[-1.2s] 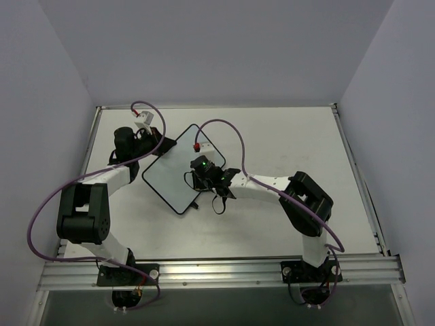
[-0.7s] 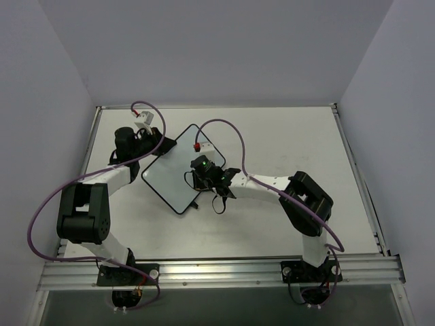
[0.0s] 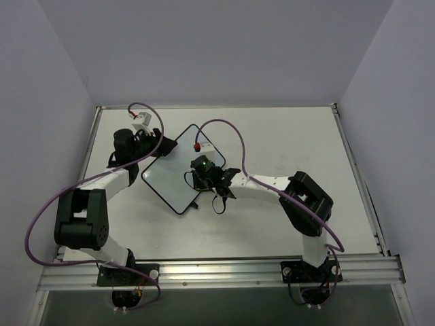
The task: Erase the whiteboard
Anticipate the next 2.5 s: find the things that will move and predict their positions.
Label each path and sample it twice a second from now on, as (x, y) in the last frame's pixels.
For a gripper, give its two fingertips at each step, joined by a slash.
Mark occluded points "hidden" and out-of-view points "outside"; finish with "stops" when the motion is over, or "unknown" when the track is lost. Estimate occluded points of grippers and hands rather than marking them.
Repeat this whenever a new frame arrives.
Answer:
robot's left gripper: (168, 141)/(177, 142) (147, 139)/(158, 136) (135, 143)/(146, 137) (147, 148)/(159, 143) (137, 144)/(151, 139) (131, 137)/(148, 134)
robot's right gripper: (195, 179)/(199, 178) (195, 179)/(199, 178) (219, 164)/(223, 164) (251, 123)/(255, 124) (236, 131)/(252, 135) (253, 102)/(276, 109)

